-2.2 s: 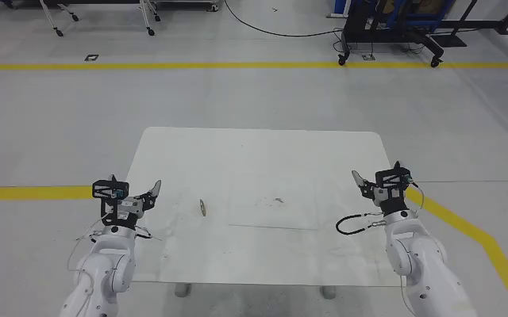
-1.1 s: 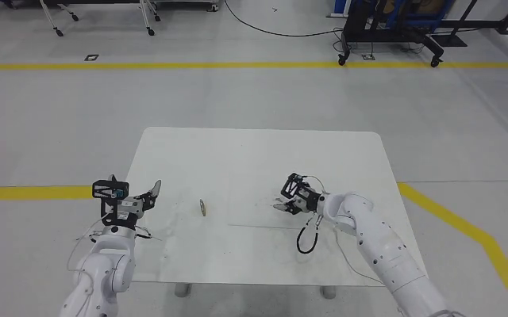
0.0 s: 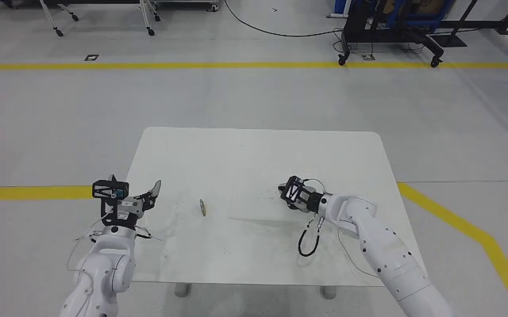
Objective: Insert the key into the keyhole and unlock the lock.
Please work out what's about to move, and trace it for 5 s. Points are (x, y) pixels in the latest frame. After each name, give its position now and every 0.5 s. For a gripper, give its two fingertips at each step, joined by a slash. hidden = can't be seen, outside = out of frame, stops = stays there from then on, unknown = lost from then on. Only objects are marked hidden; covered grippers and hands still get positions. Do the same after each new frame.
small silver key: (282, 193) (280, 193) (280, 193) (280, 193) (290, 188) (291, 182) (287, 172) (283, 169) (280, 168) (276, 169) (271, 174)
robot's left gripper: (113, 177)/(164, 182) (113, 177)/(165, 182) (201, 162)/(236, 191) (228, 172)/(256, 202) (226, 173)/(254, 202) (224, 170)/(254, 197) (225, 180)/(243, 210) (251, 190)/(256, 216) (258, 168)/(249, 174) (264, 171)/(263, 175) (267, 173)/(267, 177)
robot's right gripper: (279, 189)/(279, 189) (278, 189)/(278, 189) (278, 189)/(278, 189) (278, 189)/(278, 189) (287, 184)/(287, 183) (289, 183)/(289, 183) (286, 165)/(286, 165) (284, 165)/(284, 165) (280, 164)/(280, 164) (276, 160)/(276, 160) (269, 166)/(269, 166)

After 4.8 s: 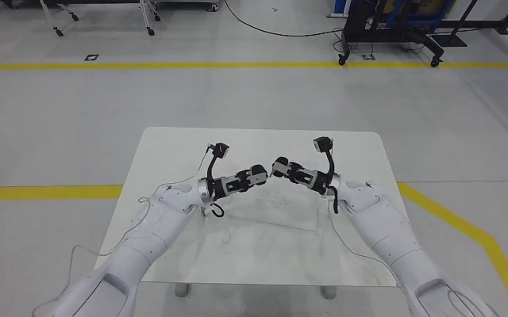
robot's right gripper: (272, 164)/(272, 164) (268, 166)/(268, 166) (269, 165)/(269, 165) (271, 167)/(271, 167) (268, 170)/(268, 169) (268, 170)/(268, 170) (273, 173)/(273, 173) (272, 179)/(272, 178) (271, 181)/(271, 180) (269, 181)/(269, 181) (274, 174)/(274, 174)

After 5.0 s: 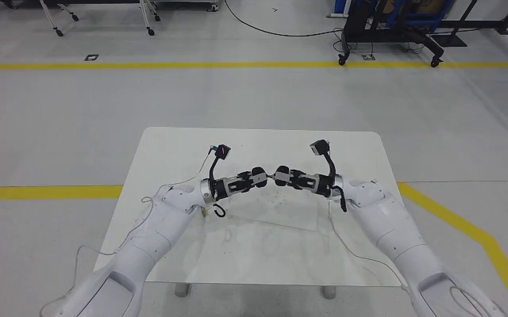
small silver key: (270, 177) (269, 176) (269, 175) (272, 173) (277, 170) (281, 167) (281, 167) (281, 167) (281, 167) (281, 167) (285, 160)
brass padlock: (202, 208) (202, 208) (202, 208) (202, 208) (202, 208) (202, 208) (202, 208) (202, 207) (202, 207) (207, 194) (228, 193)
robot's left gripper: (268, 175)/(268, 175) (267, 173)/(267, 173) (266, 173)/(266, 173) (266, 172)/(266, 173) (238, 162)/(237, 173) (193, 199)/(218, 216) (192, 201)/(215, 206) (197, 205)/(211, 207) (204, 204)/(204, 204) (206, 188)/(207, 188) (223, 184)/(223, 184)
robot's right gripper: (274, 174)/(274, 174) (273, 176)/(273, 175) (271, 177)/(270, 176) (271, 176)/(271, 176) (282, 168)/(282, 168) stops

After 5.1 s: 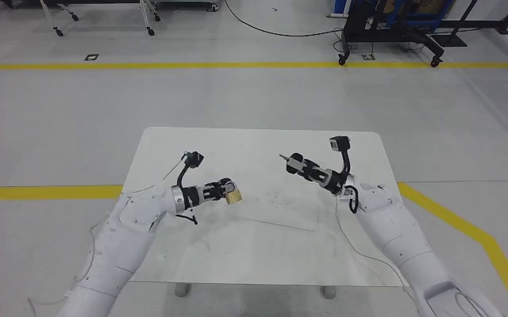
small silver key: (286, 158) (307, 149) (304, 151) (292, 169) (290, 178) (283, 186) (276, 191) stops
brass padlock: (233, 193) (252, 171) (253, 174) (256, 180) (257, 177) (261, 181) (263, 182) stops
robot's left gripper: (235, 185)/(236, 185) (258, 167)/(258, 166) (259, 172)/(259, 171) (263, 176)/(263, 176) (263, 175)/(263, 175) (266, 177)/(266, 177) stops
robot's right gripper: (287, 160)/(287, 160) (308, 151)/(308, 151) (305, 150)/(305, 150) (292, 174)/(293, 174) (293, 174)/(293, 174) (283, 191)/(283, 190) (278, 189)/(278, 189) (275, 190)/(275, 190) (275, 191)/(275, 191) (273, 192)/(273, 192) (277, 189)/(277, 189)

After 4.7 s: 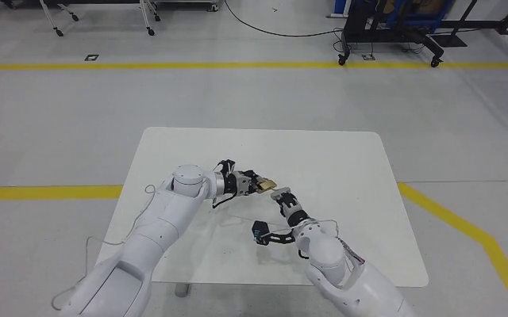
small silver key: (275, 191) (275, 191) (275, 191) (278, 189) (275, 190) (282, 181) stops
brass padlock: (266, 185) (266, 184) (265, 185) (267, 185) (265, 184) (267, 174) (269, 174) (270, 174) (269, 173) (269, 174) (271, 181)
robot's left gripper: (268, 181)/(269, 181) (268, 180)/(268, 179) (269, 182)/(270, 181) (269, 182)/(270, 181) (268, 180)/(268, 180) (270, 170)/(270, 170) (277, 167)/(277, 166) (275, 167)/(275, 167) (273, 167)/(273, 167) (274, 169)/(274, 169) (274, 176)/(274, 176)
robot's right gripper: (277, 190)/(277, 189) (276, 190)/(276, 189) (276, 189)/(276, 189) (280, 186)/(280, 186) (278, 187)/(278, 187) (288, 179)/(288, 178) (284, 184)/(284, 184) stops

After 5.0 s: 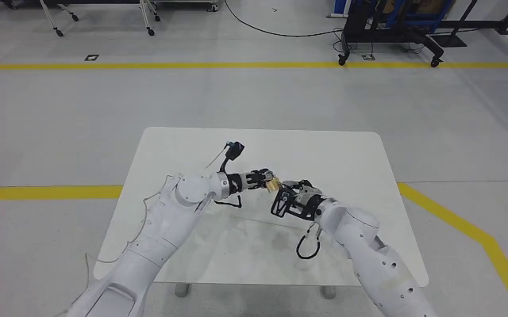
small silver key: (283, 184) (291, 173) (296, 166) (306, 165) (286, 171) (287, 171) (279, 173) stops
brass padlock: (271, 181) (264, 170) (261, 165) (261, 159) (262, 161) (264, 162) (265, 162) stops
robot's left gripper: (274, 176)/(274, 176) (265, 165)/(265, 165) (261, 161)/(261, 160) (261, 155)/(261, 154) (265, 154)/(265, 153) (266, 154)/(266, 154) (267, 153)/(267, 153) (269, 155)/(269, 155) stops
robot's right gripper: (285, 183)/(286, 183) (295, 172)/(295, 172) (302, 165)/(302, 164) (312, 163)/(312, 163) (291, 169)/(291, 169) (292, 169)/(292, 169) (283, 172)/(283, 172) (282, 171)/(281, 171) stops

